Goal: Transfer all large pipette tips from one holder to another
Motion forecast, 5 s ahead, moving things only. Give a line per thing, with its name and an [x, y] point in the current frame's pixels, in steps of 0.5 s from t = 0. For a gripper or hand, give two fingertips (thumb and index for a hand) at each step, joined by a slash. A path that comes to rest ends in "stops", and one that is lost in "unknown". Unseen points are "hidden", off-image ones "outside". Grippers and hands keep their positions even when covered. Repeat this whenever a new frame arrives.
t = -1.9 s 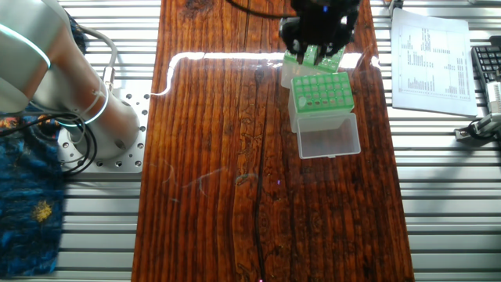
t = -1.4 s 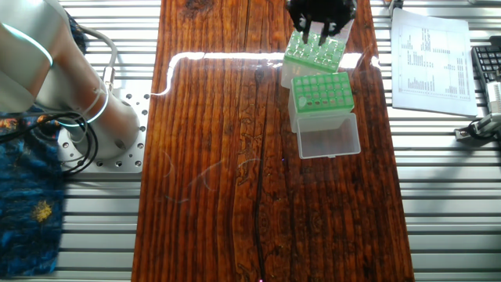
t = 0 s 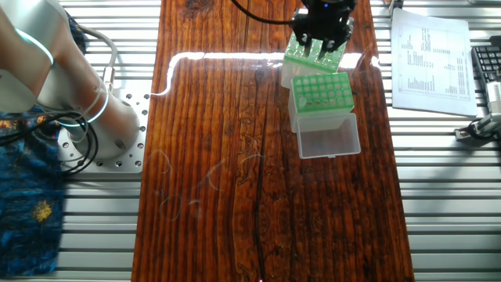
large translucent pipette tip: [307, 68] [307, 68] [307, 68] [307, 68] [307, 68] [307, 68] [307, 65] [306, 60] [305, 54] [304, 50] [301, 44]
gripper: [309, 55]/[318, 57] [307, 56]/[315, 58] [307, 57]/[315, 59] [307, 56]/[315, 59] [307, 56]/[315, 58] [309, 56]/[313, 58] [309, 53]/[313, 54] [308, 49]/[312, 50] [307, 42]/[311, 43] [305, 38]/[309, 39] [302, 32]/[306, 33]

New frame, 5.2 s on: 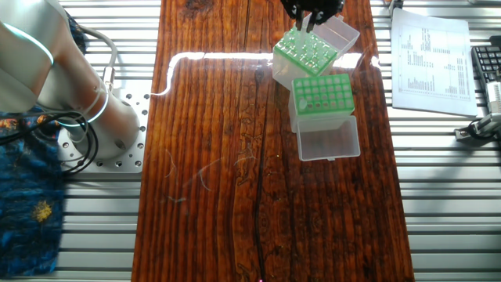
large translucent pipette tip: [301, 42] [300, 40] [299, 39] [298, 38] [298, 37] [298, 35] [298, 33] [296, 28] [294, 27] [292, 33] [291, 38]
gripper: [301, 29]/[306, 30] [301, 25]/[306, 26] [300, 23]/[304, 24] [299, 23]/[304, 24] [299, 23]/[304, 24] [299, 23]/[304, 24] [300, 16]/[304, 17] [296, 11]/[300, 12] [292, 13]/[297, 14] [291, 19]/[296, 20] [289, 23]/[294, 24]

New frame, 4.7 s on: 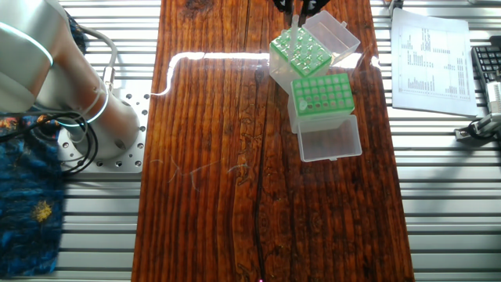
large translucent pipette tip: [293, 38] [290, 38] [290, 38] [295, 36] [315, 45] [326, 54] [333, 65] [337, 71] [331, 76] [330, 77] [327, 78]
gripper: [291, 23]/[296, 24] [289, 23]/[294, 24] [289, 22]/[294, 24] [296, 19]/[300, 21] [316, 34]/[321, 35] [326, 39]/[331, 39] [333, 50]/[338, 50] [335, 58]/[341, 58] [329, 63]/[334, 63] [330, 65]/[335, 65] [326, 66]/[331, 67]

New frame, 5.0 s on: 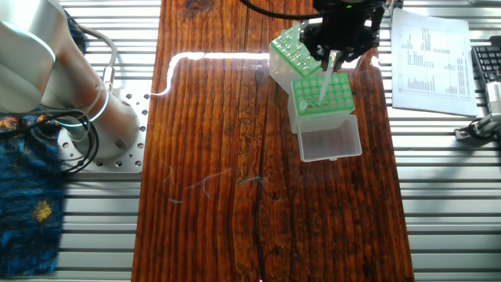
large translucent pipette tip: [327, 78] [326, 79] [326, 81] [326, 84] [316, 114] stops
gripper: [326, 66]/[331, 67] [326, 68]/[331, 68] [326, 70]/[331, 71] [326, 72]/[331, 73] [323, 72]/[334, 73] [322, 67]/[333, 68] [319, 55]/[329, 57] [314, 48]/[323, 50] [316, 55]/[325, 56] stops

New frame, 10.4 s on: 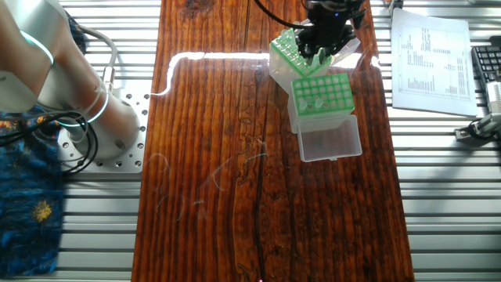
clear tip box with green rack, stocked with tips: [310, 50] [310, 50] [310, 50] [310, 52] [310, 54] [310, 55] [319, 56] stops
human hand with wristwatch: outside outside outside outside outside outside outside outside outside [402, 65]/[373, 93] [375, 69]/[357, 89]
gripper: [310, 63]/[319, 63] [312, 63]/[317, 63] [313, 61]/[317, 60] [312, 55]/[316, 55] [311, 51]/[315, 51] [310, 47]/[314, 46] [305, 41]/[314, 41] [302, 42]/[311, 42] [300, 37]/[309, 37] stops

